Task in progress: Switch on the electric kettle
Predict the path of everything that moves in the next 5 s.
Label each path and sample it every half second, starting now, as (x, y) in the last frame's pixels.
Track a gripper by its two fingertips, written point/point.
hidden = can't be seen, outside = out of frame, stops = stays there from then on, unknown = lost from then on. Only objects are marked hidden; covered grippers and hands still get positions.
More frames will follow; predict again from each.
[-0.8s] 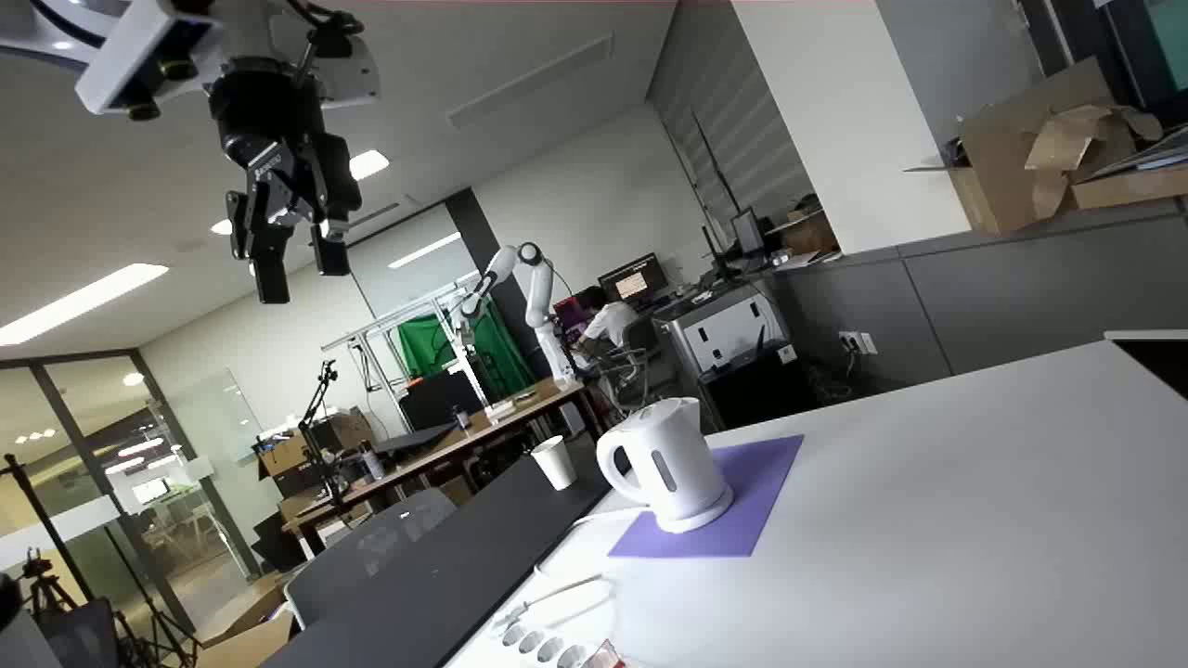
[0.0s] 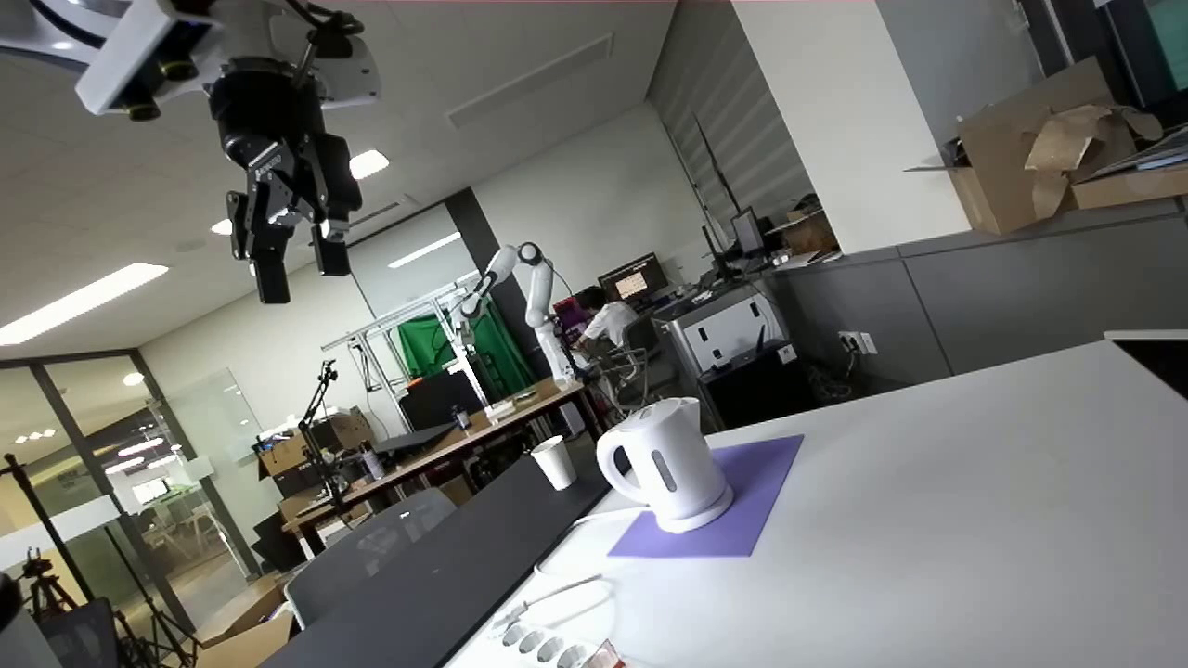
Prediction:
gripper: (339, 273)/(282, 300) (351, 273)/(294, 301) (520, 285)/(462, 317) (612, 327)/(562, 357) (620, 378)/(578, 410) (605, 389)/(566, 422) (605, 387)/(566, 420) (600, 391)/(562, 424) (583, 414)/(558, 436) (571, 429)/(566, 433) (570, 431)/(568, 432)

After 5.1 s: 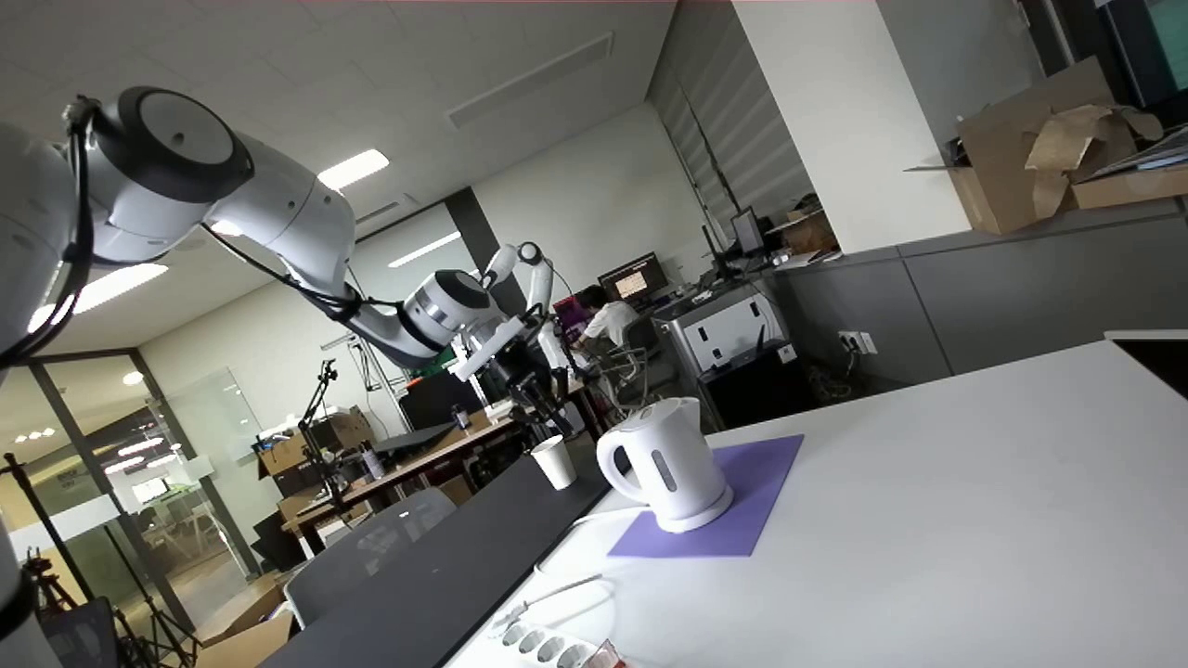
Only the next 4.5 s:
gripper: (570, 431)/(568, 432) (575, 436)/(575, 436) (587, 436)/(587, 436) (594, 435)/(594, 435) (598, 435)/(598, 435) (598, 438)/(598, 438) (596, 441)/(596, 441) (586, 422)/(586, 422) (561, 386)/(560, 386) (558, 379)/(558, 379)

